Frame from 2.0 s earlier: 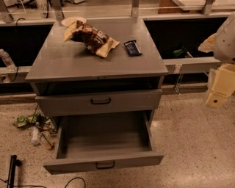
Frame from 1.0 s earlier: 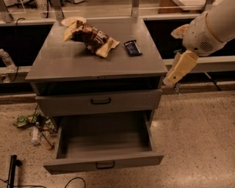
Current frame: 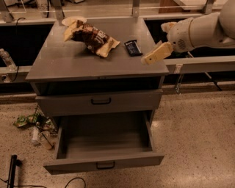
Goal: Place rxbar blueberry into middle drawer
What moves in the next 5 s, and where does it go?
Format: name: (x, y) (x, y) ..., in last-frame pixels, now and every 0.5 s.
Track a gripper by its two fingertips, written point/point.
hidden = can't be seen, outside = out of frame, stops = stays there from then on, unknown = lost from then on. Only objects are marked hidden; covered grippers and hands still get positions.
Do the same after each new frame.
dark blue rxbar blueberry bar: (133, 48) (133, 48) (133, 48) (133, 48) (133, 48) (133, 48) (133, 48) (132, 48) (131, 49) (129, 51) (127, 52)
robot gripper: (143, 62)/(162, 26) (141, 63)/(161, 28) (134, 63)/(156, 33) (129, 60)/(156, 35) (123, 56)/(152, 37) (118, 54)/(147, 40) (117, 53)/(143, 42) (122, 51)/(138, 45) (123, 51)/(135, 47) (123, 53)/(133, 47) (123, 54)/(132, 48)

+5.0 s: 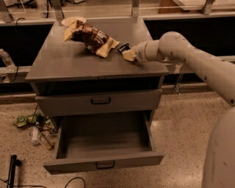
dark blue rxbar blueberry bar: (127, 52) (124, 53) (120, 54) (115, 61) (109, 82) (112, 105) (113, 115) (111, 120) (105, 130) (105, 137) (104, 144)
robot gripper: (123, 54)/(132, 48) (120, 55)/(128, 48) (117, 57)/(124, 48) (113, 65)/(119, 55) (107, 86)/(112, 76) (111, 109)/(115, 99) (111, 119)/(115, 109) (109, 125)/(112, 114) (104, 135)/(106, 125) (103, 141)/(105, 132) (103, 148)/(105, 139)

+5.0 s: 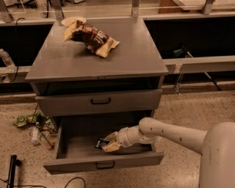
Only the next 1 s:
dark blue rxbar blueberry bar: (104, 144) (105, 146) (106, 148)
robot gripper: (103, 148)/(105, 139) (104, 150)/(110, 135) (105, 153)/(115, 130)

